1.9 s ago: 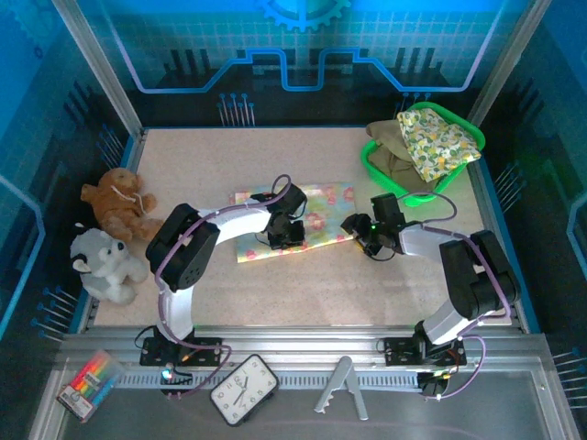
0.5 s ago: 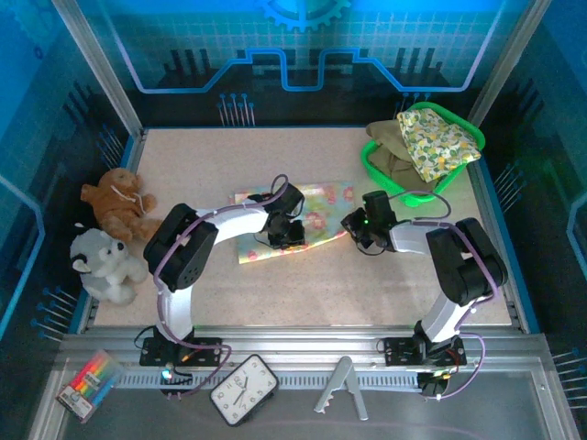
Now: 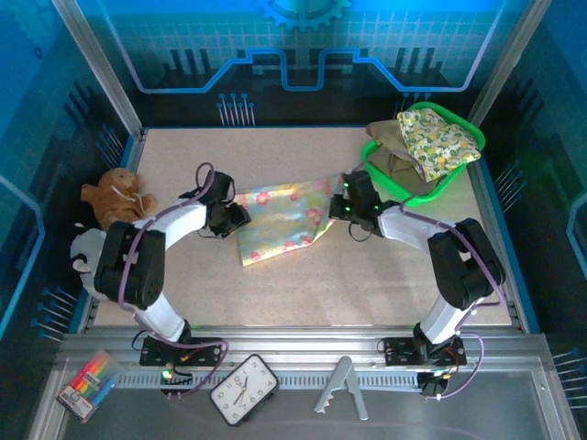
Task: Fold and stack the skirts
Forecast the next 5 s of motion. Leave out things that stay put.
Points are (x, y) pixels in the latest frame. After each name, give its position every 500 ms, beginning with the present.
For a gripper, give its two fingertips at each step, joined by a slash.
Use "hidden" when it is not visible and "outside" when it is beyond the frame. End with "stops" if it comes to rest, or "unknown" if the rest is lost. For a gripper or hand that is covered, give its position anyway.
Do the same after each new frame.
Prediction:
pastel floral skirt: (287, 220) (269, 219) (267, 225) (267, 226) (273, 226) (280, 225) (287, 224) (288, 224) (288, 224) (287, 221) (286, 215)
robot's left gripper: (235, 230)/(246, 223) (236, 233)/(236, 233) (236, 232)/(236, 232) (236, 232)/(236, 232) (236, 232)/(236, 232) (245, 219)/(245, 219) (281, 191)/(292, 191) (229, 182)/(257, 173) (227, 213)/(254, 201) (236, 212)/(261, 200) (257, 207)/(278, 193)
robot's right gripper: (334, 205)/(335, 205) (268, 227)/(269, 225) (262, 240)/(262, 239) (255, 250)/(255, 234) (278, 181)/(279, 180) (295, 214)/(295, 214) (302, 234)/(309, 238) (315, 204)/(332, 205) (305, 207)/(316, 206) (302, 195)/(303, 195) (295, 191)/(299, 191)

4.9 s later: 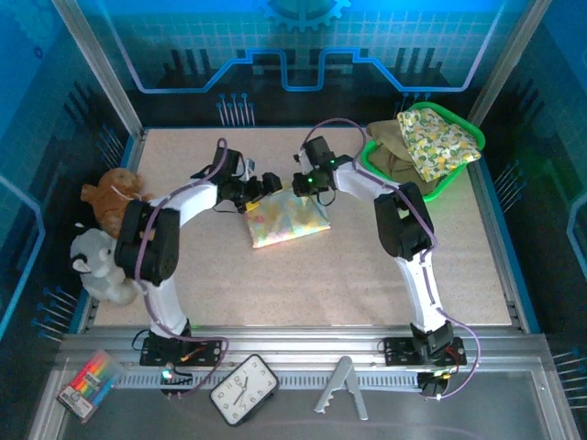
pastel floral skirt: (286, 215) (285, 212) (286, 213) (287, 212) (278, 207) (249, 194) (210, 178) (195, 172) stops
robot's left gripper: (259, 204)/(280, 190) (253, 203)/(275, 188) (255, 204)/(276, 189) (238, 219)/(258, 209) (256, 215)/(260, 214) (211, 194)/(212, 194) (174, 175)/(175, 175) (159, 181)/(168, 183) (152, 166)/(179, 165) (182, 161)/(207, 146) (195, 170)/(217, 156)
robot's right gripper: (296, 190)/(297, 190) (301, 193)/(311, 192) (303, 201)/(327, 202) (317, 209)/(323, 209) (317, 209)/(323, 209) (313, 178)/(342, 181) (321, 174)/(351, 178) (330, 172)/(360, 177) (343, 173)/(373, 179) (358, 173)/(387, 182) (394, 161)/(425, 168)

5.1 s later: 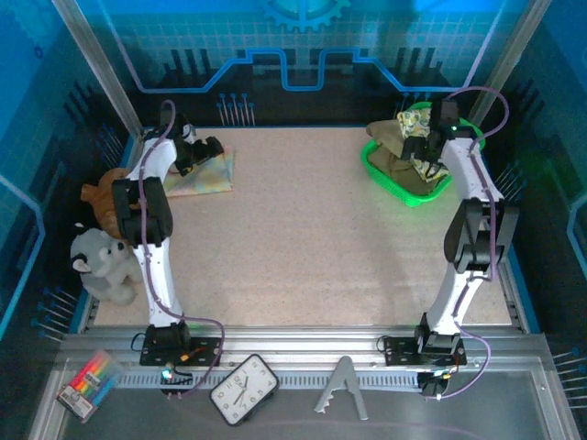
lemon print skirt: (435, 143) (434, 142) (432, 141) (420, 148) (362, 177) (325, 211) (321, 223) (322, 223) (316, 223) (302, 222) (302, 222)
robot's left gripper: (196, 168)/(219, 154) (196, 164)/(216, 147) (196, 178)/(216, 160) (204, 183)/(224, 165) (226, 181)/(248, 166) (238, 186)/(262, 172) (273, 218)/(302, 213) (290, 250)/(317, 248) (290, 255)/(291, 255) (235, 223)/(266, 227) (237, 247)/(258, 247)
robot's right gripper: (409, 156)/(441, 162) (425, 152)/(454, 155) (436, 153)/(437, 153) (430, 132)/(431, 132) (352, 151)/(353, 151) (327, 209)/(337, 207) (348, 204)/(378, 204) (360, 198)/(391, 203) (370, 185)/(398, 195) (334, 190)/(362, 196) (302, 188)/(327, 192)

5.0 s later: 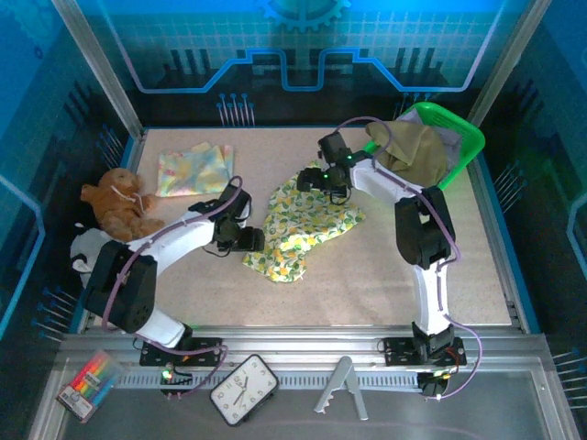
lemon print skirt: (302, 222) (299, 223) (297, 224) (291, 191) (288, 162) (310, 176) (309, 157) (307, 165) (311, 164) (299, 126) (300, 202)
robot's left gripper: (237, 246)/(258, 246) (243, 252)/(254, 251) (246, 251)/(248, 251) (248, 211)/(249, 211) (237, 136)/(237, 136) (230, 123)/(231, 123) (243, 121)/(243, 121) (233, 119)/(233, 120) (239, 101)/(239, 101) (232, 85)/(232, 86) (257, 248)/(258, 249)
robot's right gripper: (302, 188)/(327, 192) (299, 187)/(318, 192) (302, 189)/(308, 190) (327, 158)/(328, 158) (362, 118)/(362, 119) (391, 103)/(392, 103) (383, 100)/(384, 101) (395, 103)/(396, 104) (372, 75)/(373, 75) (353, 52)/(354, 52) (361, 237)/(362, 237)

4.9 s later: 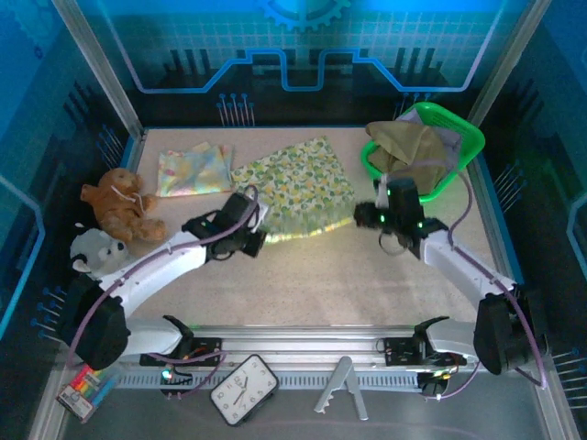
lemon print skirt: (297, 191) (309, 237) (310, 237) (311, 235) (316, 222) (316, 220) (312, 225) stops
robot's left gripper: (256, 236)/(257, 236) (254, 236)/(281, 244) (258, 200)/(287, 194) (265, 199)/(291, 190) (268, 185)/(294, 175) (275, 242)/(300, 226) (263, 279)/(289, 262) (245, 287)/(260, 273) (246, 282)/(255, 269) (246, 284)/(254, 270) (248, 281)/(252, 276)
robot's right gripper: (355, 209)/(356, 209) (365, 244)/(390, 251) (334, 240)/(360, 245) (325, 263)/(352, 270) (320, 231)/(348, 242) (320, 230)/(347, 242) (329, 255)/(357, 267) (341, 243)/(363, 255) (352, 255)/(371, 268) (356, 258)/(375, 272) (367, 269)/(383, 282)

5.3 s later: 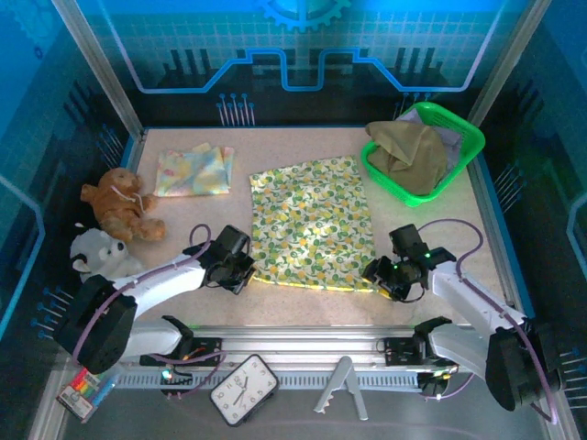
lemon print skirt: (311, 226) (311, 226) (311, 226) (311, 226) (310, 223) (307, 214) stops
robot's left gripper: (251, 276)/(251, 275) (251, 275)/(251, 275) (251, 275)/(251, 275) (252, 274)/(252, 274) (245, 264)/(245, 263) (241, 215)/(242, 214) (236, 207)/(236, 207) (243, 205)/(243, 205) (235, 211)/(254, 194) (250, 206)/(275, 190) (251, 207)/(275, 194)
robot's right gripper: (366, 279)/(380, 290) (363, 282)/(377, 295) (365, 286)/(376, 298) (367, 277)/(375, 286) (375, 272)/(376, 272) (376, 194)/(377, 195) (357, 164)/(357, 164) (348, 163)/(348, 163) (337, 151)/(357, 162) (311, 164)/(335, 174) (314, 178)/(340, 187)

